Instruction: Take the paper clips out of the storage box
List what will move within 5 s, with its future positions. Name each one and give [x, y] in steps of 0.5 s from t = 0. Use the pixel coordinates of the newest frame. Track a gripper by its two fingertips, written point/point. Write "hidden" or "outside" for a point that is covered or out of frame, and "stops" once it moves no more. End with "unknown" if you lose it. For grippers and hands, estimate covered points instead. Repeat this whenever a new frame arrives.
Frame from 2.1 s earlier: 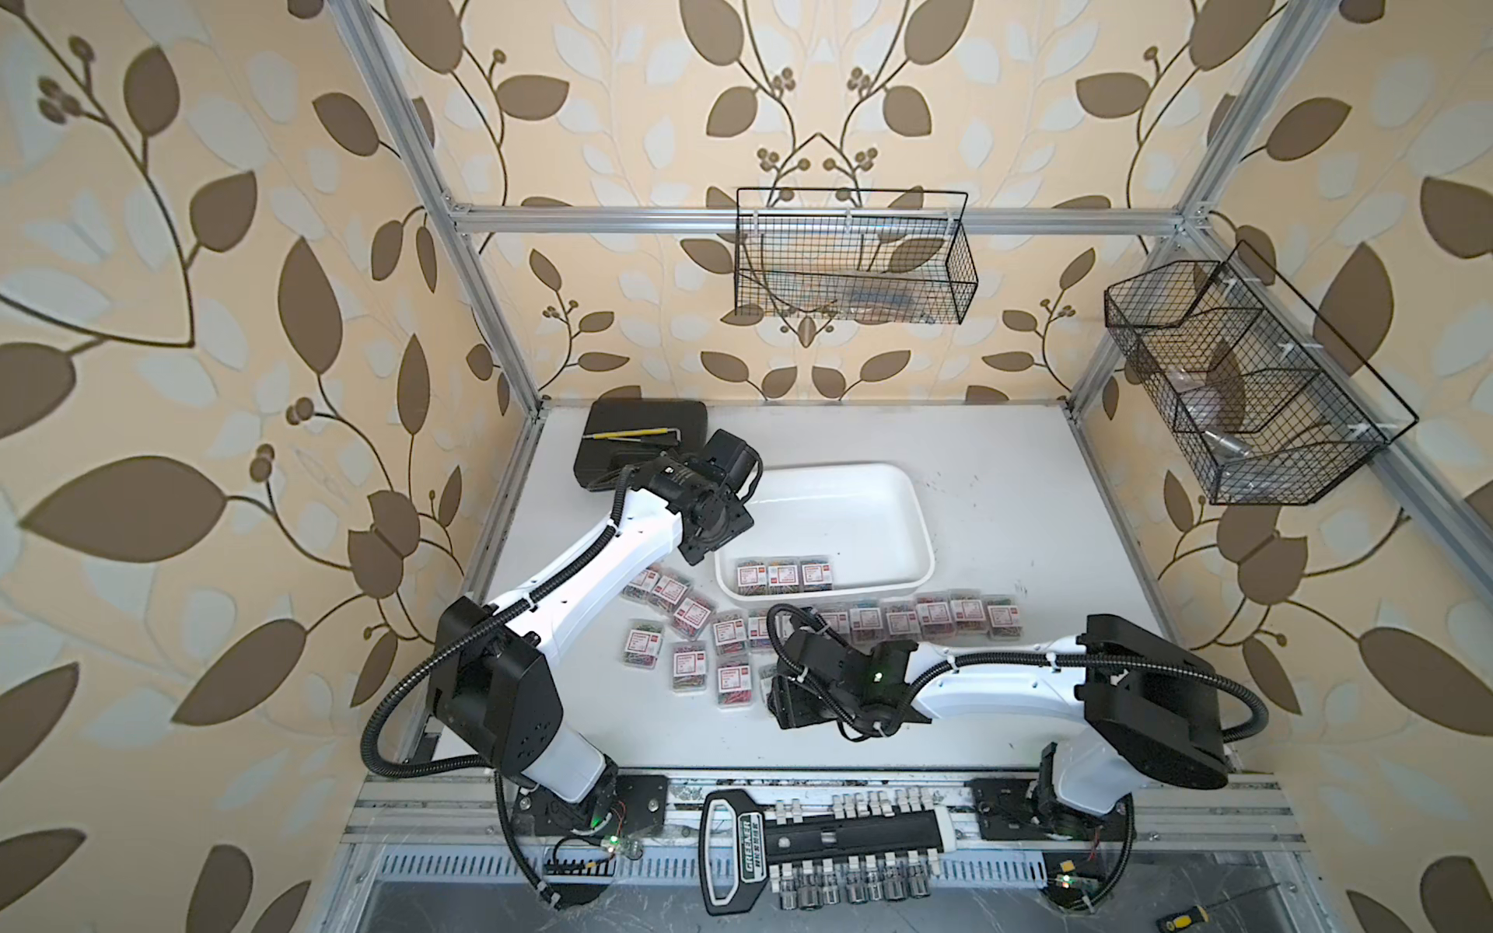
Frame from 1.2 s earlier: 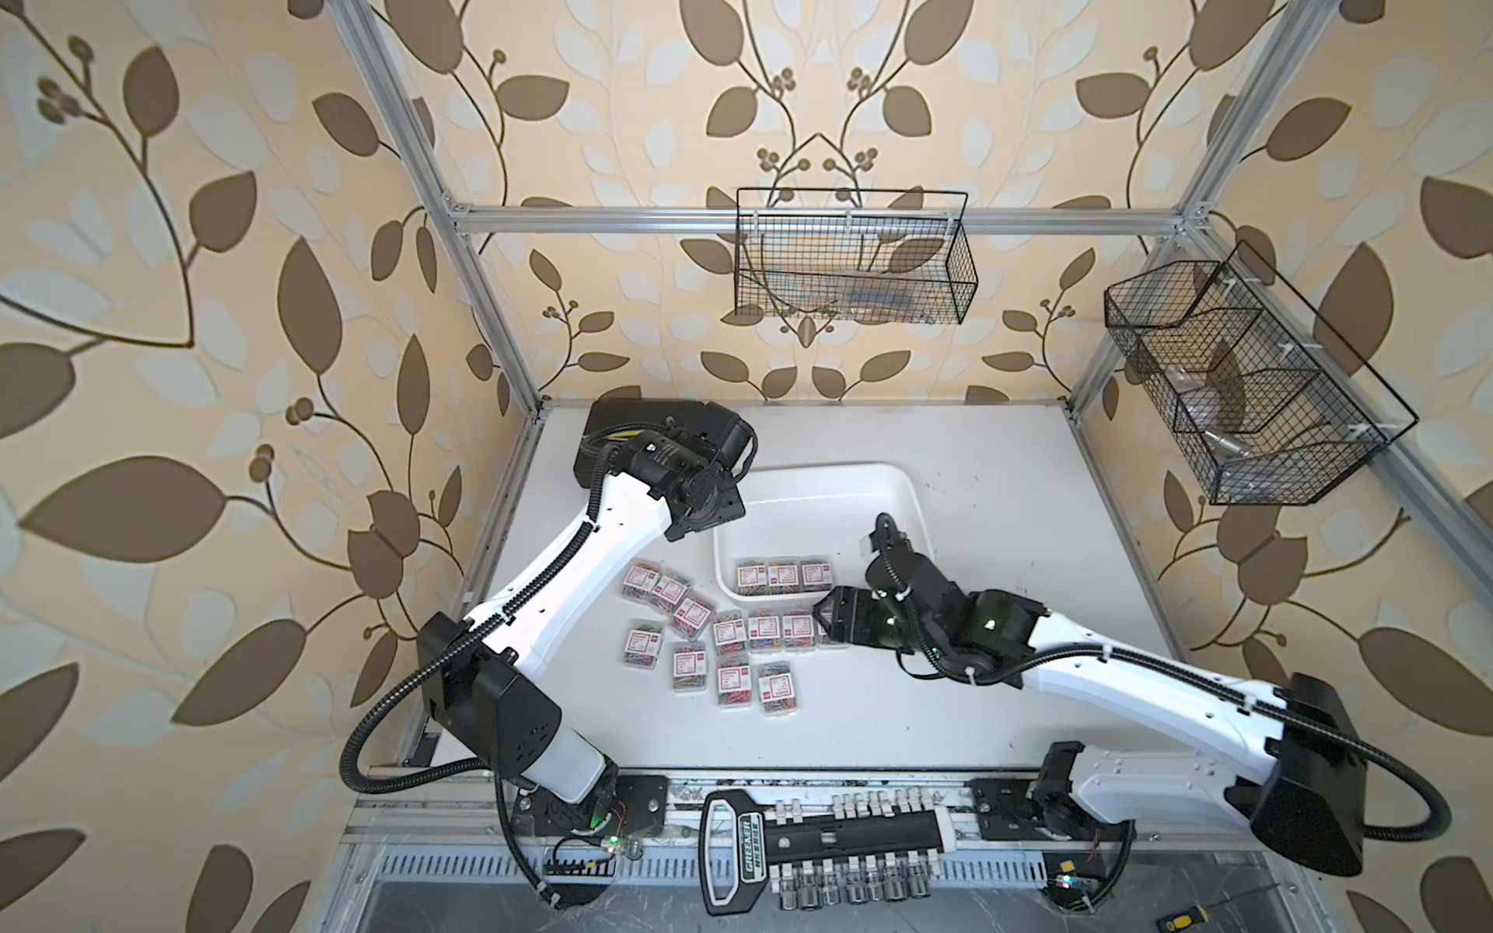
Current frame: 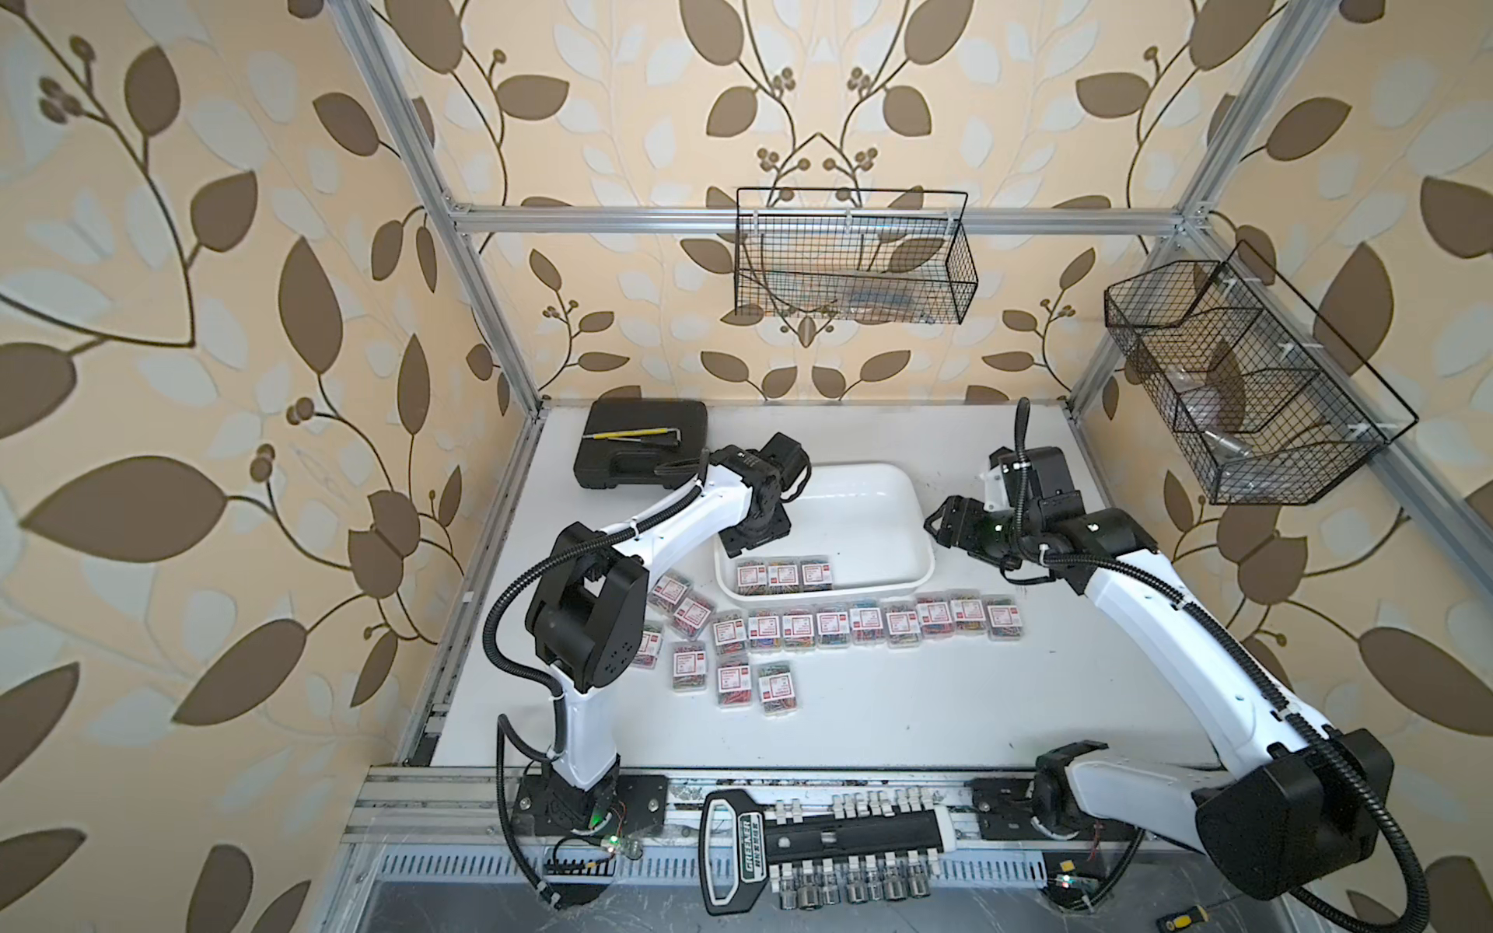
clear paper clip box with pink label 1: [751, 576] [751, 576] [751, 576] [752, 575] [755, 565] [780, 585] [813, 648] [815, 675] stops
robot's left gripper: [737, 544]/[767, 533] [732, 562]/[763, 554] [734, 569]/[766, 562] [736, 573]/[765, 568] [736, 554]/[765, 549] [764, 562]/[797, 557] [798, 638]/[830, 631] [796, 661]/[827, 655] [796, 661]/[827, 657] [793, 664]/[830, 661] [804, 622]/[843, 617]
robot's right gripper: [926, 525]/[964, 540] [938, 521]/[976, 538] [940, 521]/[979, 539] [940, 522]/[979, 539] [944, 523]/[983, 540] [945, 525]/[985, 542] [945, 548]/[985, 566] [945, 546]/[983, 564] [945, 546]/[983, 564] [945, 545]/[986, 564] [907, 539]/[950, 548]

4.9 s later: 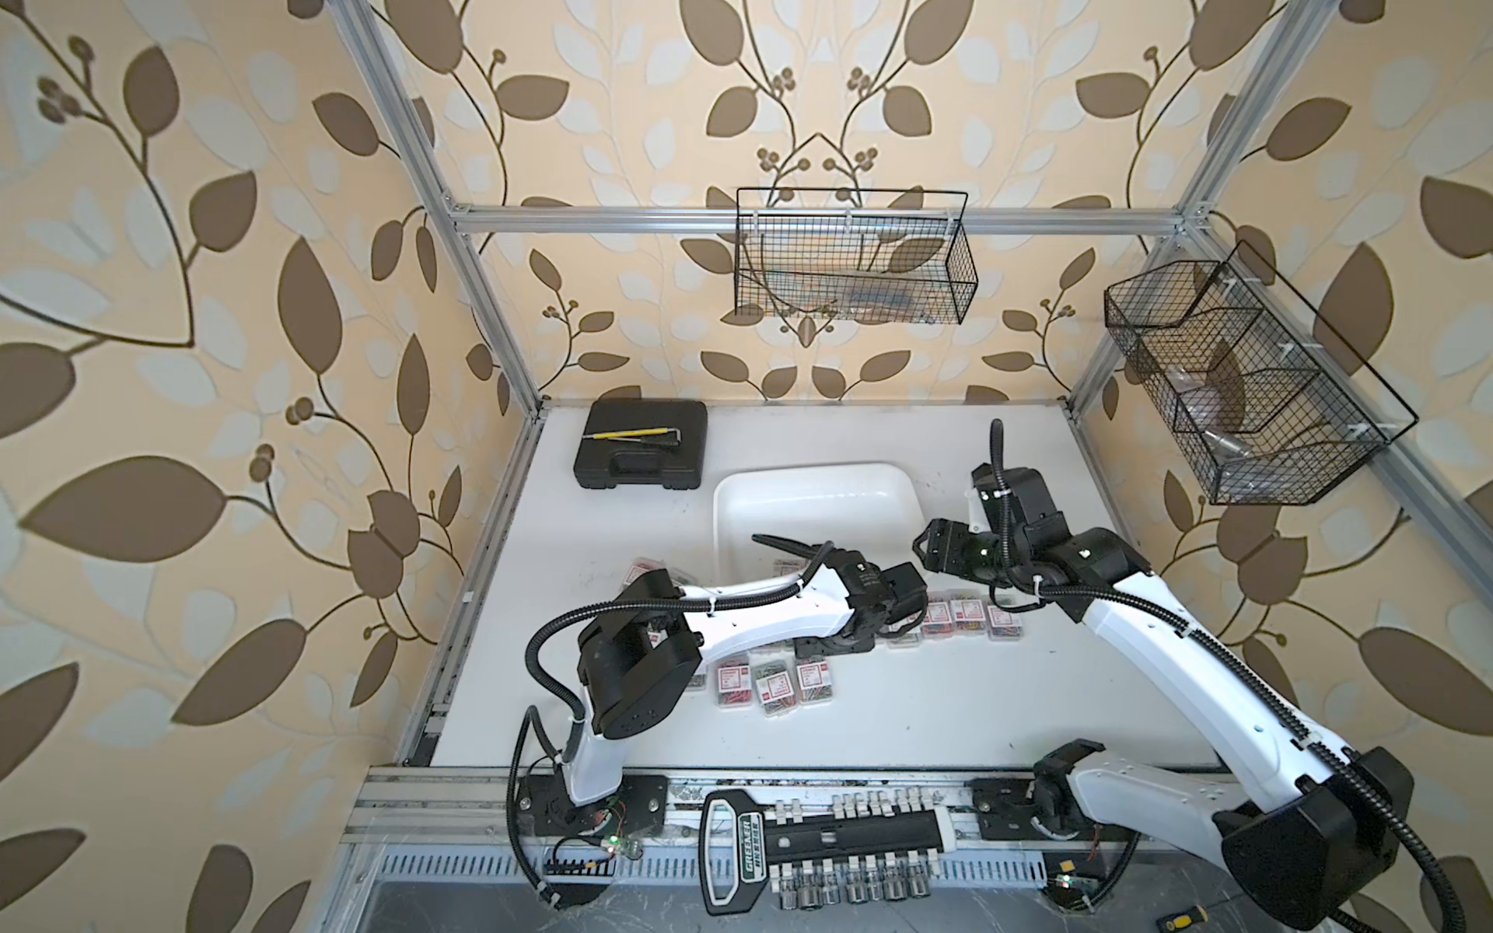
clear paper clip box with pink label 2: hidden hidden [786, 574] [786, 574] [786, 574] [788, 576] [788, 576] [788, 569] [814, 606] [841, 646] [849, 667]
robot's left gripper: [803, 638]/[840, 635] [760, 550]/[806, 537] [754, 531]/[795, 517] [765, 557]/[801, 549] [769, 568]/[804, 562] [771, 576]/[800, 573] [764, 573]/[792, 570] [770, 555]/[801, 548] [804, 613]/[836, 607] [826, 639]/[857, 630] [832, 654]/[863, 647]
robot's right gripper: [916, 546]/[958, 557] [914, 533]/[958, 544] [953, 531]/[994, 548] [968, 534]/[1010, 554] [968, 538]/[1010, 557] [970, 538]/[1011, 557] [970, 537]/[1013, 557] [972, 537]/[1014, 557] [973, 558]/[1015, 578] [977, 562]/[1018, 583] [978, 570]/[1020, 591]

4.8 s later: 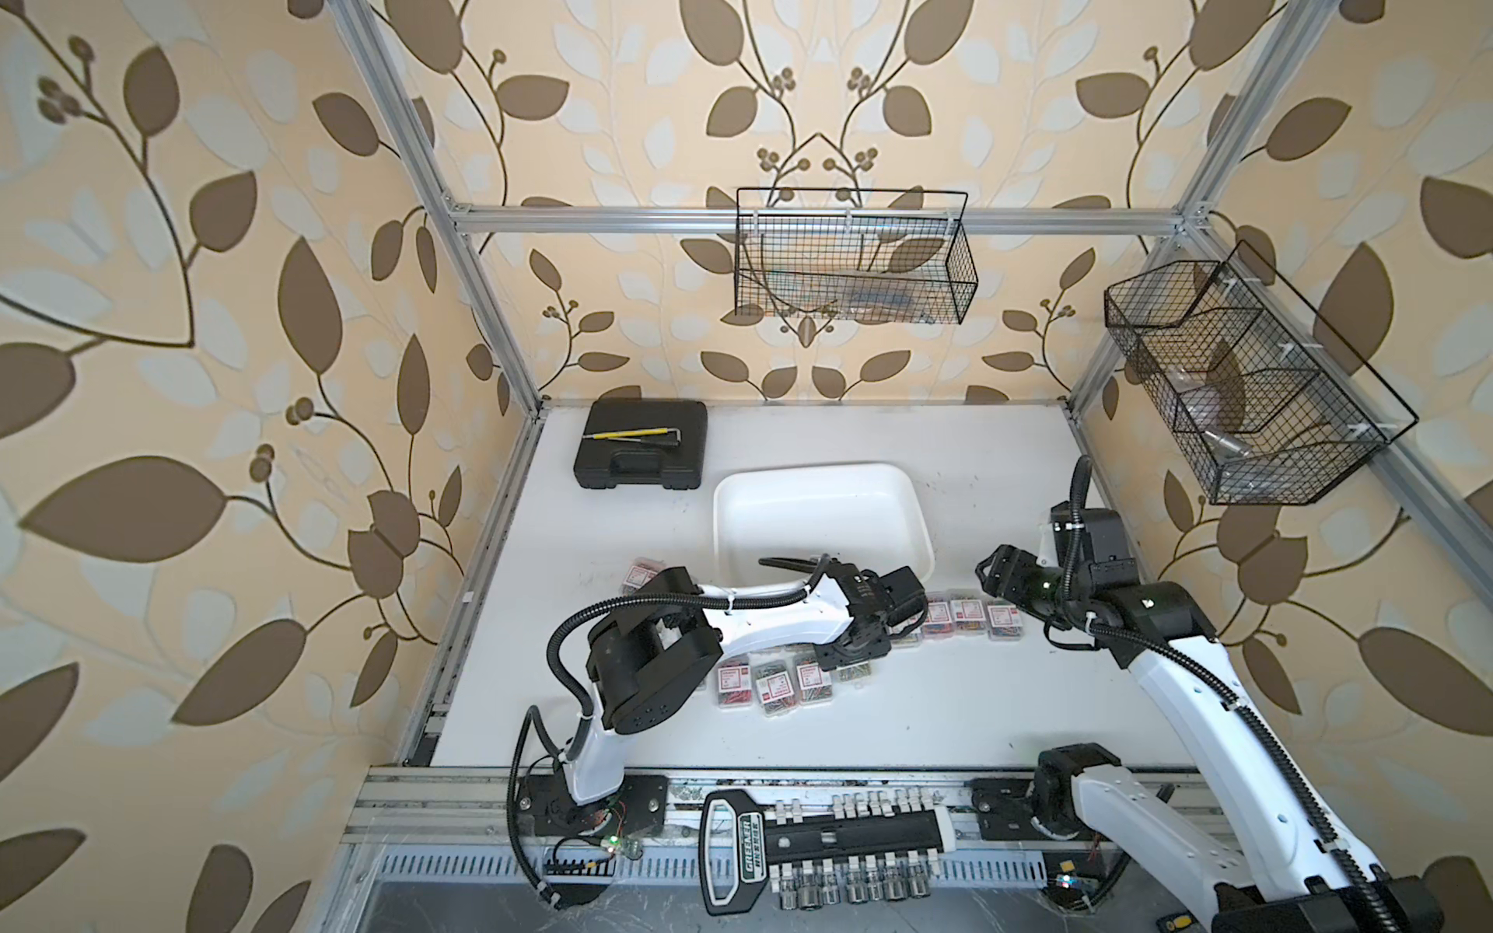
clear paper clip box with pink label 3: hidden [824, 571] hidden hidden [824, 571] [824, 571] [822, 572] [820, 573] [822, 572] [831, 545] [835, 530]
robot's left gripper: [833, 653]/[863, 645] [824, 663]/[856, 656] [825, 650]/[861, 644] [819, 577]/[857, 571] [714, 545]/[757, 526] [638, 585]/[690, 551] [623, 593]/[683, 556] [620, 602]/[682, 566] [616, 606]/[678, 569] [635, 588]/[696, 555] [660, 562]/[716, 537]
robot's right gripper: [978, 569]/[1019, 591] [978, 570]/[1020, 592] [979, 570]/[1021, 591] [951, 561]/[997, 575] [885, 559]/[932, 567] [846, 550]/[895, 559] [796, 561]/[845, 566] [800, 567]/[842, 571] [804, 564]/[836, 566] [824, 516]/[857, 519] [864, 543]/[910, 549]

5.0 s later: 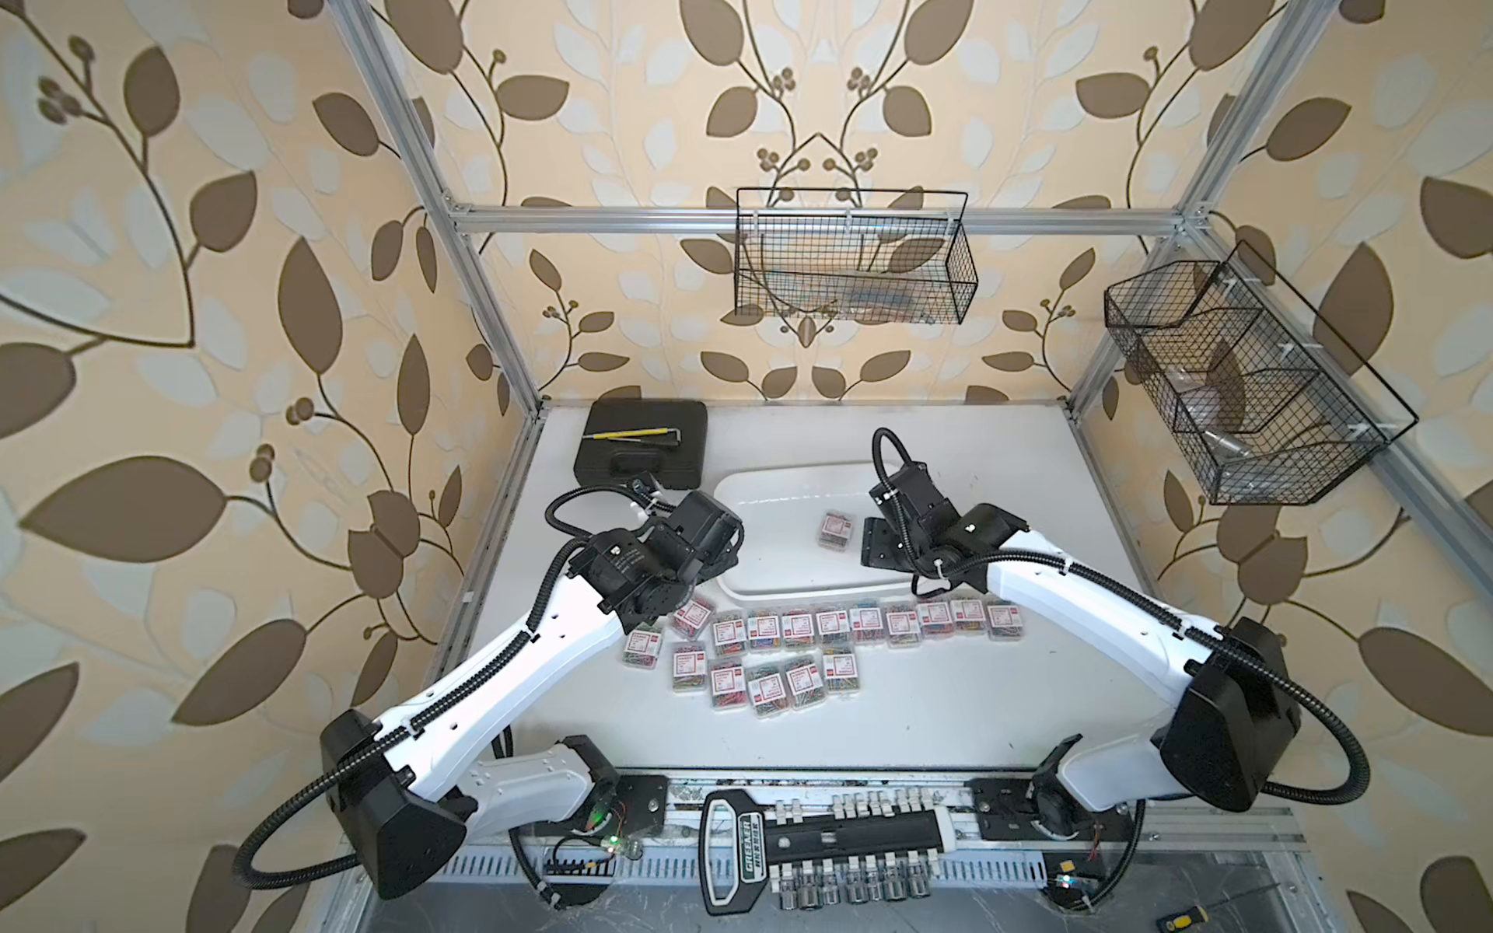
robot's left gripper: [656, 565]/[713, 538] [704, 488]/[769, 482] [699, 490]/[766, 487] [679, 507]/[746, 500] [674, 508]/[742, 500] [674, 489]/[743, 479] [664, 481]/[731, 466] [655, 497]/[720, 479] stops
robot's right gripper: [865, 543]/[909, 549] [850, 534]/[897, 547] [828, 525]/[876, 538] [813, 513]/[854, 525] [819, 521]/[847, 527] [819, 492]/[847, 497] [877, 528]/[908, 532] [857, 627]/[888, 624] [851, 643]/[880, 640] [864, 651]/[894, 648] [860, 661]/[891, 658]

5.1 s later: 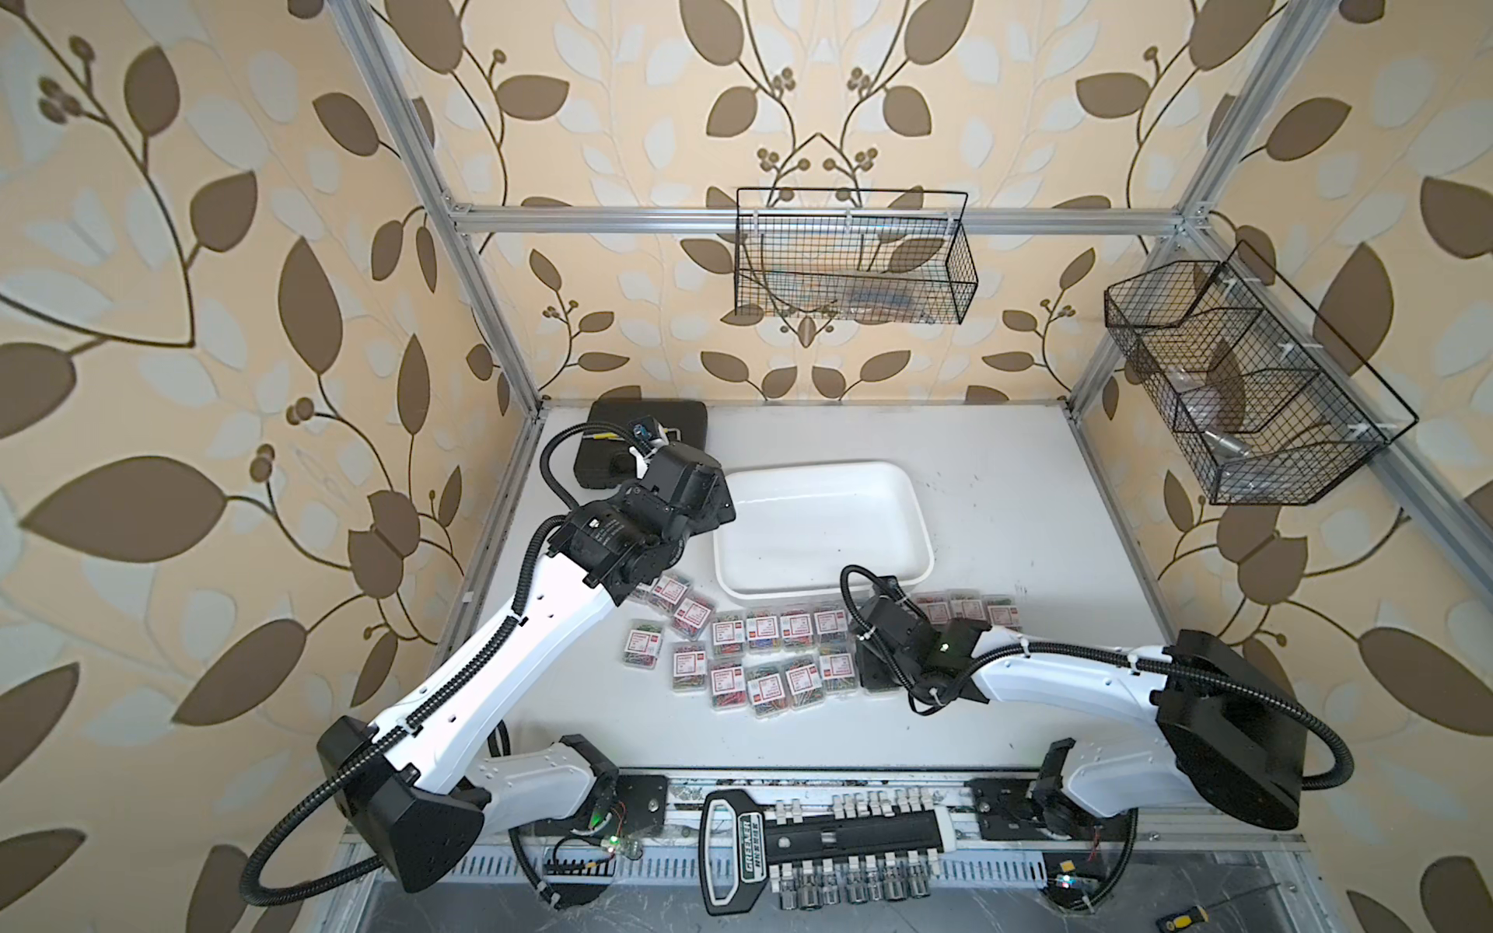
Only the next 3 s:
robot's left gripper: [649, 504]/[715, 485] [650, 504]/[715, 485] [606, 511]/[673, 509] [560, 559]/[622, 545] [581, 558]/[638, 547] [584, 562]/[640, 553] [585, 549]/[640, 539]
robot's right gripper: [858, 660]/[891, 657] [862, 651]/[899, 649] [986, 532]/[1038, 562] [1014, 543]/[1071, 565] [998, 553]/[1057, 565] [990, 539]/[1048, 547] [970, 536]/[1028, 537]

